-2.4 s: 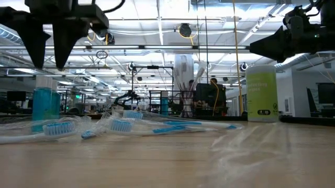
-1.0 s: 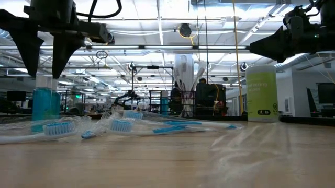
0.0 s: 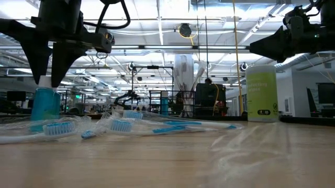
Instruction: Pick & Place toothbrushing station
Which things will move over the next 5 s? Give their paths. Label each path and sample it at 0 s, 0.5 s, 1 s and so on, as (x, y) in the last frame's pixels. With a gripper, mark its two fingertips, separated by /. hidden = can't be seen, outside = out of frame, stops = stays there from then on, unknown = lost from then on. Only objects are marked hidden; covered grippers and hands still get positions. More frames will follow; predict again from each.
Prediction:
blue mouthwash bottle: (42, 104) (67, 100) (100, 91) (132, 82) (159, 76) (164, 81) (170, 85) (173, 93) (175, 103) stops
robot's left gripper: (35, 84)/(48, 86) (65, 85)/(75, 85) (132, 52)/(138, 50) (146, 53)/(149, 52) (159, 69)/(160, 68) (166, 68)/(167, 67) (170, 69)/(170, 69) (172, 85)/(172, 85) (177, 89)/(177, 89) (175, 79)/(175, 79) (160, 42)/(161, 38)

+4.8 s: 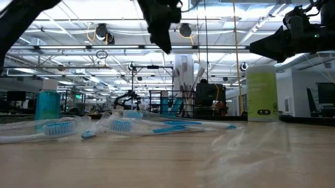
blue mouthwash bottle: (48, 105) (48, 105) (48, 105) (48, 105) (46, 108) (38, 119) (36, 123) (37, 123) (48, 124) (64, 124) (64, 124)
robot's left gripper: (170, 53)/(171, 50) (128, 36)/(132, 32) (70, 58)/(74, 55) (51, 74)/(51, 74) (48, 83)/(49, 83) (52, 84)/(53, 83) (38, 83)/(53, 83) (1, 121)/(21, 124) (30, 123)/(45, 124) (72, 96)/(83, 90) (47, 111)/(62, 109)

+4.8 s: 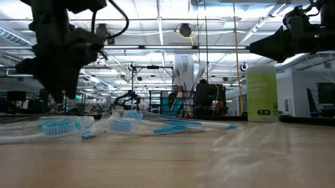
blue mouthwash bottle: (64, 124) (64, 124) (74, 121) (104, 93) (138, 54) (160, 40) (183, 27) (183, 29) (182, 32) (180, 35) (179, 36)
robot's left gripper: (60, 104)/(71, 100) (53, 114)/(70, 110) (43, 137)/(54, 139) (79, 113)/(84, 112) (152, 36)/(153, 32) (180, 20)/(180, 15) (186, 38)/(186, 32) (186, 40)/(187, 35) (185, 43)/(186, 39) (179, 47)/(182, 46) (179, 43)/(183, 42)
robot's right gripper: (250, 46)/(250, 50) (250, 46)/(250, 50) (250, 46)/(250, 50) (250, 46)/(250, 50) (250, 46)/(250, 50) (250, 44)/(250, 48) (250, 38)/(250, 45) (224, 17)/(221, 29) (181, 21)/(184, 35) (173, 33)/(180, 41) (175, 37)/(179, 40)

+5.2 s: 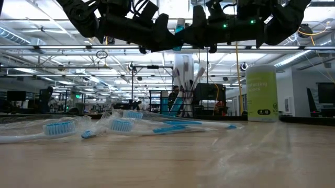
blue mouthwash bottle: (179, 35) (178, 34) (180, 30) (187, 33) (187, 35) (187, 37) (187, 37) (186, 36) (179, 40) (172, 61) (174, 88)
robot's left gripper: (179, 44)/(183, 41) (178, 53)/(185, 47) (172, 59)/(176, 52) (181, 28)/(183, 19) (188, 15)/(187, 4) (189, 29)/(190, 20) (194, 30)/(195, 20) (194, 26)/(194, 21) (179, 16)/(181, 13) (175, 58)/(176, 57) (179, 82)/(180, 81)
robot's right gripper: (176, 37)/(178, 39) (176, 36)/(178, 37) (177, 31)/(177, 33) (186, 36)/(184, 40) (185, 38)/(184, 41) (186, 38)/(184, 41) (186, 37)/(184, 40) (186, 38)/(185, 41) (195, 52)/(192, 58) (203, 30)/(201, 37) (203, 32)/(201, 39)

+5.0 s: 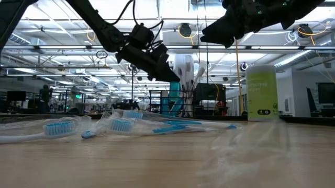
blue mouthwash bottle: (174, 88) (174, 99) (173, 108) stops
robot's left gripper: (179, 82)/(180, 81) (178, 91)/(181, 90) (175, 87)/(182, 85) (158, 41)/(162, 33) (126, 24)/(124, 11) (102, 20)/(98, 5) (112, 45)/(108, 26) (104, 117)/(117, 107) (106, 123)/(121, 118) (103, 131)/(120, 128) (111, 127)/(116, 126)
robot's right gripper: (203, 32)/(201, 39) (203, 32)/(201, 39) (203, 32)/(201, 39) (203, 32)/(201, 38) (208, 38)/(204, 45) (209, 46)/(202, 55) (205, 63)/(197, 71) (200, 50)/(196, 56) (202, 51)/(198, 56) (204, 55)/(200, 59) (203, 55)/(199, 59)

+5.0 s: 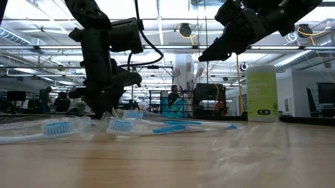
wrapped blue and white toothbrush: (102, 125) (105, 98) (147, 38) (149, 62) (155, 75) (159, 78) (159, 90) stops
robot's left gripper: (111, 127)/(116, 126) (139, 83)/(139, 83) (153, 18)/(154, 17) (152, 45)/(152, 45) (158, 59)/(158, 58) (157, 61)/(160, 58) (156, 65)/(162, 61) (152, 62)/(158, 57) (129, 67)/(127, 56) (93, 68)/(77, 46) (81, 103)/(56, 89)

